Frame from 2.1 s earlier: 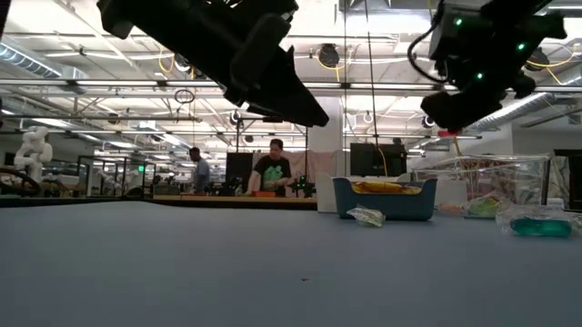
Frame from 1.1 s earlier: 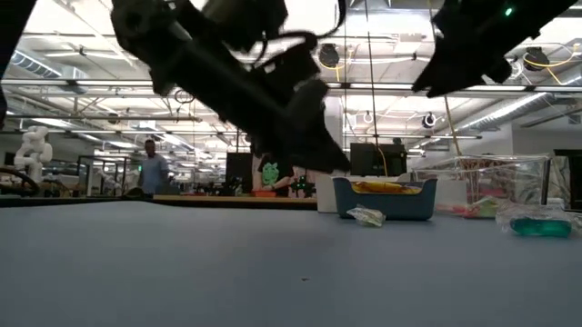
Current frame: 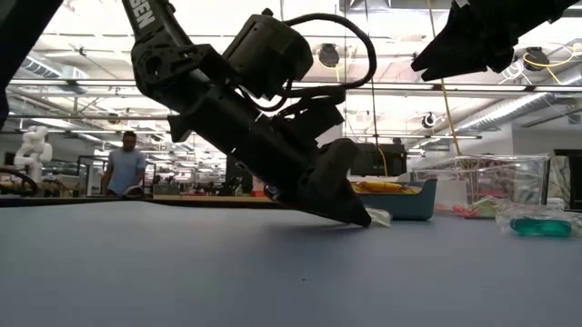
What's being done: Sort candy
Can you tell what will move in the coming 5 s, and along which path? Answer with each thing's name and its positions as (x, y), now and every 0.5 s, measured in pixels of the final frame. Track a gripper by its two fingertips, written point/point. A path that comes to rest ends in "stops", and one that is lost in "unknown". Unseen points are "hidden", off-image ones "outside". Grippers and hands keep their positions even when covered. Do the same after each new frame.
lime green wrapped candy: (373, 216) (359, 216) (354, 216) (351, 216) (354, 216) (366, 217) (366, 217) (367, 217) (369, 217) (368, 196) (348, 106)
robot's left gripper: (351, 218)/(367, 221) (355, 225)/(357, 226) (327, 228)/(336, 232) (316, 189)/(311, 204) (322, 202)/(316, 215) (329, 207)/(317, 212) (341, 192)/(331, 207) (345, 207)/(332, 221) (350, 215)/(346, 220) (355, 195)/(354, 195) (330, 94)/(330, 94)
robot's right gripper: (414, 69)/(423, 79) (414, 69)/(423, 79) (413, 75)/(422, 84) (414, 93)/(419, 101) (421, 90)/(421, 97) stops

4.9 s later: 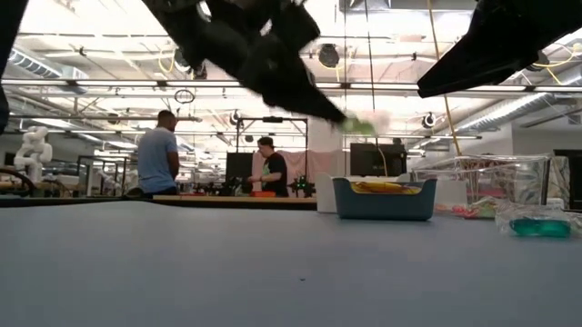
lime green wrapped candy: (363, 124) (291, 33) (290, 14) (294, 6) (293, 9) (294, 8) (296, 5) (312, 18) (320, 24) (319, 25) (319, 30)
robot's left gripper: (342, 116)/(342, 116) (279, 26)/(278, 25) (274, 7)/(273, 6) (278, 7)/(276, 9) (279, 5)/(278, 6) (278, 7)/(278, 5) outside (294, 13)/(293, 12) (309, 21)/(308, 20) (311, 18)/(310, 17) (314, 23)/(311, 15)
robot's right gripper: (420, 87)/(420, 95) (420, 86)/(421, 96) (420, 86)/(420, 95) (421, 88)/(420, 95) (421, 88)/(420, 95) (421, 88)/(420, 95) (368, 38)/(373, 43) (337, 12)/(341, 18) (333, 16)/(331, 22) (332, 22)/(331, 24) (332, 25)/(332, 27)

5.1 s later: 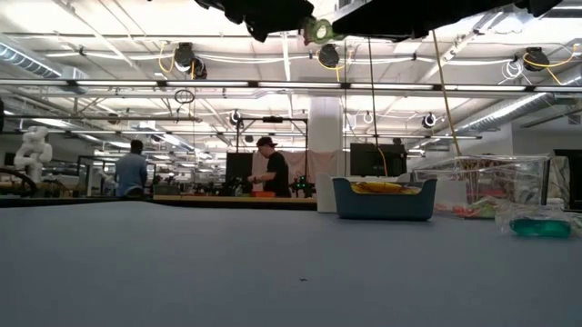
lime green wrapped candy: (319, 31) (347, 35) (416, 50) (437, 104) (458, 158) (471, 194) (471, 199) stops
robot's left gripper: (314, 21)/(310, 10) (277, 9)/outside (265, 47)/(250, 27) (268, 45)/(256, 24) (265, 50)/(252, 30) (265, 51)/(251, 31) (277, 68)/(265, 50) (286, 58)/(275, 38) stops
robot's right gripper: (333, 28)/(333, 29) (358, 29)/(360, 31) (421, 43)/(424, 44) (454, 118)/(457, 118) (460, 156)/(463, 154) (456, 147)/(467, 144) (463, 74)/(457, 92) outside/(560, 160) (572, 211)/(543, 203) (568, 231)/(542, 220) (567, 235)/(551, 229)

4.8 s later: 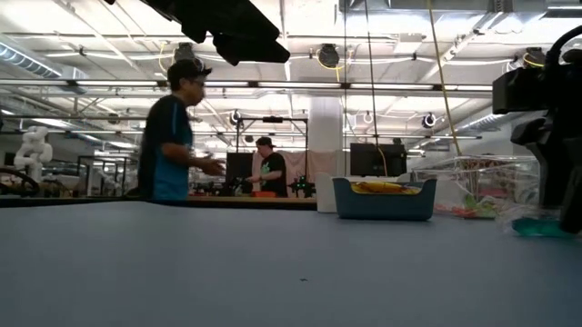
teal wrapped candy: (542, 224) (539, 223) (496, 160) (430, 57) (418, 33) (408, 13) (408, 10) (407, 8) (406, 8) (405, 13) (416, 46)
robot's left gripper: (287, 56)/(275, 36) (287, 56)/(275, 37) (301, 29)/(292, 3) (303, 23)/outside (301, 27)/(292, 1) (303, 23)/outside stops
robot's right gripper: (571, 234)/(551, 226) (569, 242)/(556, 237) (543, 202)/(537, 201) (416, 25)/(413, 27) (423, 4)/(422, 7) (408, 15)/(408, 18) (406, 14)/(405, 16) (406, 16)/(405, 14) (406, 14)/(405, 14) (405, 14)/(405, 19) (409, 39)/(409, 41)

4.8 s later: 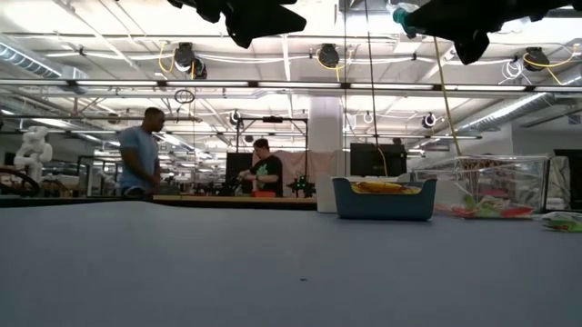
teal wrapped candy: (405, 19) (433, 87) (461, 155) (479, 197) stops
robot's left gripper: (304, 22)/outside (304, 21)/outside (304, 20)/outside (304, 21)/outside (301, 27)/(292, 1) (298, 24)/outside (289, 6)/outside outside stops
robot's right gripper: (405, 22)/(405, 26) (424, 68)/(425, 69) (449, 117)/(452, 117) (460, 152)/(465, 151) (449, 116)/(458, 121) (482, 68)/(472, 81) outside/(578, 127) outside outside outside outside

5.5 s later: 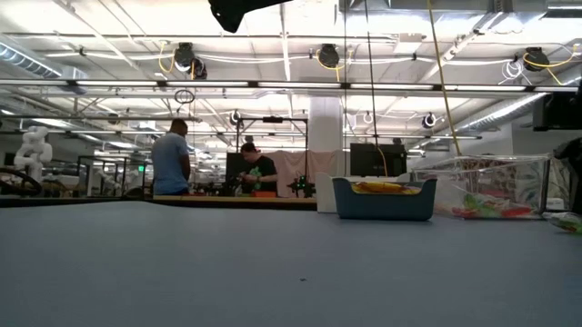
green and white candy packet: (567, 223) (566, 216) (564, 208) hidden hidden hidden hidden hidden hidden hidden hidden
robot's right gripper: outside outside outside (497, 70)/(490, 76) outside outside outside outside outside stops

